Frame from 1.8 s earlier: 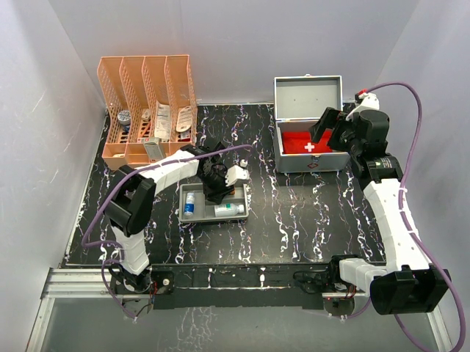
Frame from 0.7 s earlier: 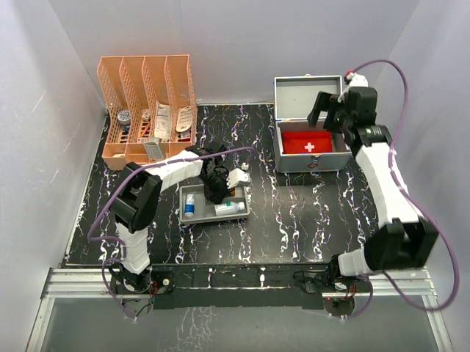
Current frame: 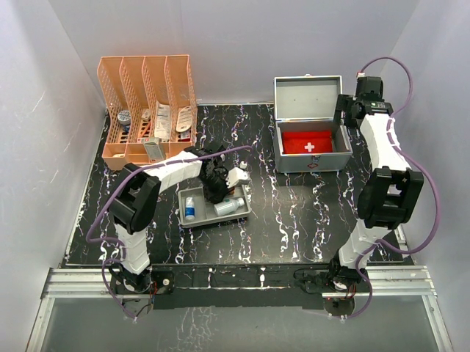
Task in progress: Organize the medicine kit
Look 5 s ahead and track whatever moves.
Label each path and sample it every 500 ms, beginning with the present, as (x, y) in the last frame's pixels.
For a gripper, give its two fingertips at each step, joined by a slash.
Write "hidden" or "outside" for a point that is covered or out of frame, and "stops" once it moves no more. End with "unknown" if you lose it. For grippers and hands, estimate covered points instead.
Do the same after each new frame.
grey metal first aid case with hinged lid: (311, 126) (311, 126) (311, 126) (309, 124) (305, 133) (294, 142) (279, 148) (276, 150) (273, 151) (266, 155) (261, 158)
grey divided plastic tray: (214, 205) (213, 208) (211, 210) (210, 210) (208, 211) (205, 211) (203, 206) (206, 195) (209, 185) (211, 179) (212, 177)
red first aid pouch: (307, 144) (307, 144) (307, 144) (305, 145) (300, 155) (291, 165) (277, 170) (274, 172) (272, 174) (264, 178) (260, 182)
small bottle with blue label: (189, 209) (188, 211) (186, 215) (186, 216) (184, 216) (181, 216) (178, 212) (181, 201) (183, 190) (184, 185) (185, 184)
white bottle with green label: (228, 207) (227, 208) (225, 210) (225, 210) (223, 211) (221, 210) (218, 206) (221, 194) (225, 183) (225, 177) (225, 178)
amber bottle with orange cap: (222, 193) (220, 194) (218, 197) (217, 197) (216, 198) (214, 198) (210, 196) hidden hidden hidden hidden
robot's left gripper: (219, 205)/(219, 206) (218, 207)/(218, 207) (215, 210)/(215, 211) (215, 210)/(216, 211) (215, 211)/(215, 211) (209, 213)/(210, 213) (207, 207)/(207, 207) (204, 201)/(204, 202) (215, 178)/(215, 179) (216, 172)/(217, 173) (217, 172)/(217, 173)
robot's right gripper: (339, 124)/(364, 127) (337, 144)/(361, 146) (338, 138)/(361, 139) (339, 149)/(342, 149) (338, 162)/(341, 163) (329, 167)/(332, 167) (313, 169)/(316, 169) (312, 170)/(315, 170) (308, 172)/(311, 172) (300, 179)/(303, 179) (296, 185)/(299, 185)

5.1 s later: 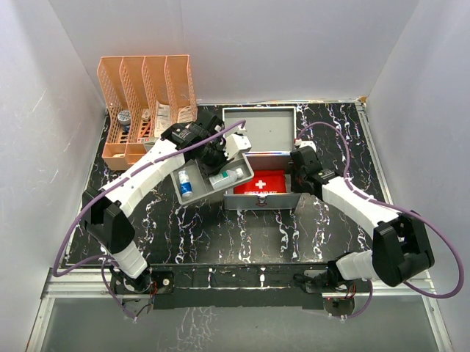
grey metal first aid case with hinged lid: (261, 159) (252, 161) stops
grey divided plastic tray: (212, 177) (214, 176) (216, 173) (229, 168) (245, 170) (251, 176) (250, 179) stops
red first aid pouch: (259, 183) (252, 185) (249, 186) (249, 186) (249, 186) hidden hidden hidden hidden hidden hidden
small bottle with blue label: (185, 184) (187, 183) (189, 180) (200, 174) (216, 174) (222, 178) (221, 181) stops
white bottle with green label: (225, 178) (226, 177) (227, 175) (237, 172) (252, 176) (258, 182) (256, 186) (255, 189) (256, 190) (257, 186) (258, 186)
robot's left gripper: (217, 172)/(218, 173) (218, 173)/(218, 173) (220, 169)/(220, 170) (229, 164)/(230, 165) (253, 165)/(253, 166) (256, 171)/(256, 172) (254, 175)/(254, 176) (253, 181)/(253, 182) (254, 181)/(254, 185) (261, 154)/(267, 172) (220, 99)/(238, 111)
robot's right gripper: (294, 186)/(297, 186) (284, 188)/(287, 188) (273, 182)/(290, 181) (296, 159)/(324, 162) (320, 152)/(348, 159) (320, 152)/(348, 159) (320, 155)/(348, 162) (321, 156)/(349, 163) (321, 156)/(348, 163) (319, 157)/(346, 165) (317, 159)/(344, 166)

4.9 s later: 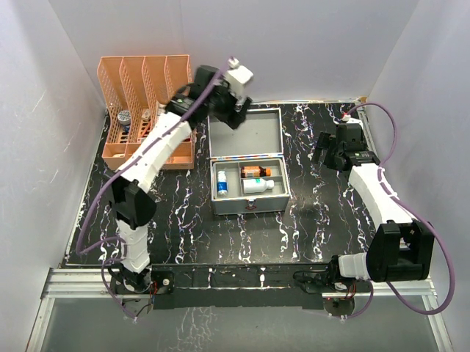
robot's left gripper: (228, 106)/(245, 119) (196, 101)/(206, 100) (208, 111)/(212, 107) (207, 106)/(211, 102) (208, 113)/(213, 109) (211, 119)/(213, 113) (216, 119)/(217, 113) (225, 112)/(227, 108) (222, 113)/(222, 110) (218, 118)/(224, 117) (217, 126)/(227, 123)

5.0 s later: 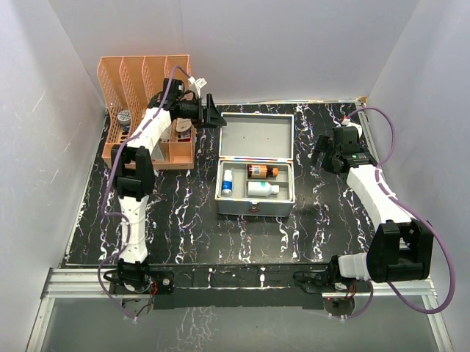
grey metal first aid case with hinged lid: (256, 164) (258, 166) (263, 168) (264, 170) (265, 171) (265, 172) (265, 173) (265, 174) (266, 177) (266, 182) (264, 194)
grey divided plastic tray: (256, 181) (257, 183) (260, 186) (261, 188) (262, 188) (262, 189) (262, 190) (263, 190) (263, 191) (264, 191) hidden
small bottle with blue label: (227, 183) (228, 184) (232, 187) (233, 188) (233, 188) (233, 189) (234, 190) (234, 191) (234, 192) (234, 193) hidden
white bottle with green label: (263, 188) (264, 191) (267, 195) (268, 197) (268, 197) (269, 197) (269, 198) (270, 198) (271, 199) (271, 199) hidden
amber bottle with orange cap: (262, 172) (264, 173) (268, 177) (269, 179) (270, 179) (270, 180) (270, 180) (270, 181) (271, 182) (271, 182) hidden
robot's left gripper: (217, 126)/(227, 124) (228, 120)/(233, 116) (235, 120)/(237, 115) (239, 117)/(238, 112) (240, 119)/(238, 114) (241, 120)/(240, 115) (242, 119)/(241, 114) (240, 122)/(241, 116) (240, 126)/(243, 121) (244, 137)/(248, 134) (241, 154)/(246, 153)
robot's right gripper: (315, 162)/(341, 170) (315, 161)/(341, 170) (315, 162)/(341, 170) (315, 161)/(340, 171) (318, 161)/(344, 172) (319, 162)/(345, 173) (319, 164)/(345, 175) (319, 165)/(345, 176) (321, 166)/(346, 178) (322, 168)/(347, 179) (321, 174)/(347, 185)

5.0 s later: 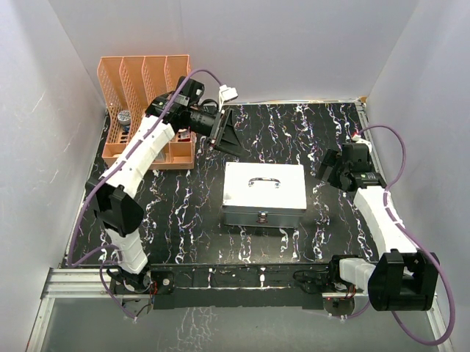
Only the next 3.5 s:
grey metal first aid case with hinged lid: (264, 194) (264, 194) (264, 194) (264, 194) (264, 193) (265, 190) (267, 181) (267, 176)
robot's left gripper: (241, 155)/(246, 153) (233, 152)/(242, 155) (226, 155)/(235, 157) (220, 164)/(226, 165) (223, 174)/(225, 174) (225, 173)/(227, 173) (228, 163)/(230, 163) (228, 157)/(230, 157)
robot's right gripper: (321, 175)/(347, 185) (319, 176)/(346, 186) (313, 169)/(334, 178) (300, 172)/(313, 177) (291, 167)/(301, 171) (291, 160)/(299, 163) (293, 150)/(300, 152) (295, 147)/(301, 149)

